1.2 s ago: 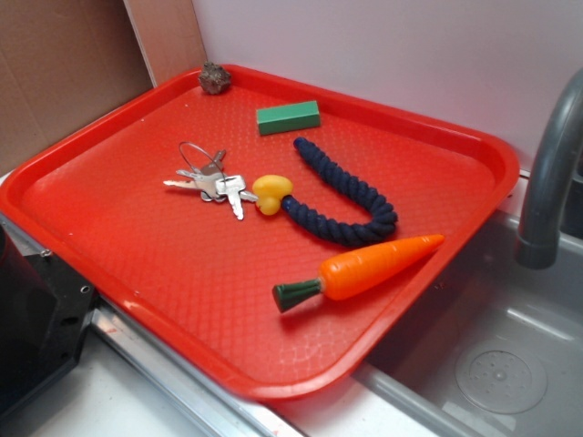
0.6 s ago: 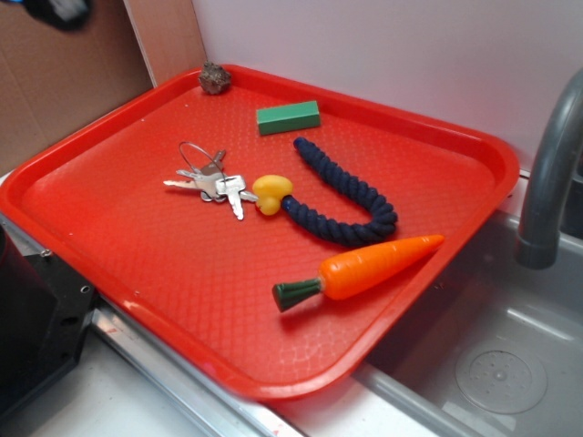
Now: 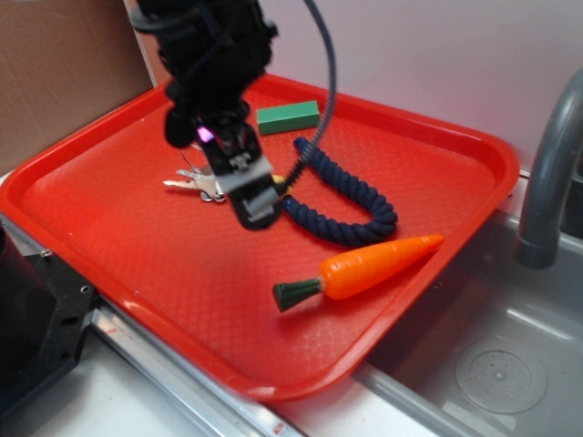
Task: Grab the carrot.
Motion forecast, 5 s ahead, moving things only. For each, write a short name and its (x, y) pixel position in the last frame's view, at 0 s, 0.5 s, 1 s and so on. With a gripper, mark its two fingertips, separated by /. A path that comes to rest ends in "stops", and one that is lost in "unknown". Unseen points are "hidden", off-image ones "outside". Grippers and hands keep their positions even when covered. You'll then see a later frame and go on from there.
orange toy carrot: (361, 269) (367, 268) (397, 260) (398, 261) (404, 254) (409, 250) (391, 255) (287, 255) (202, 233) (210, 224) (218, 215)
robot's right gripper: (234, 162)/(264, 211) (326, 229)/(355, 285) (348, 258)/(374, 320) (364, 257)/(405, 310) (364, 246)/(417, 293) (370, 257)/(418, 291) (366, 280)/(398, 311) (233, 244)/(254, 275) (194, 221)/(218, 265) (166, 205)/(175, 257) (154, 142)/(156, 189)

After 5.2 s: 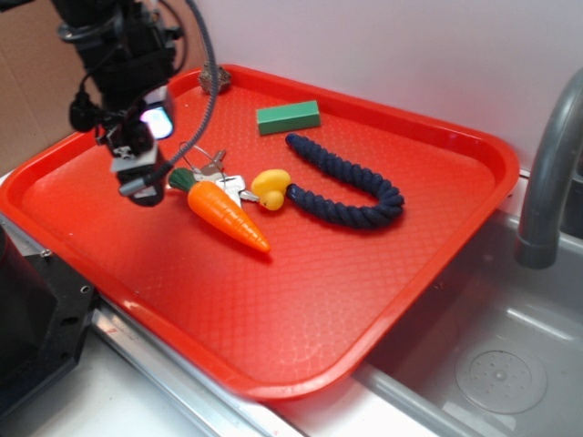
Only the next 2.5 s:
orange toy carrot: (221, 211) (220, 210) (215, 204) (173, 195) (100, 92) (41, 10)
silver keys on a ring: (211, 182) (211, 182) hidden (200, 192) stops
robot's right gripper: (185, 142)/(176, 191) (240, 175)/(215, 224) (244, 202)/(220, 245) (222, 216)/(202, 251) (159, 112)/(159, 143) outside/(85, 1)

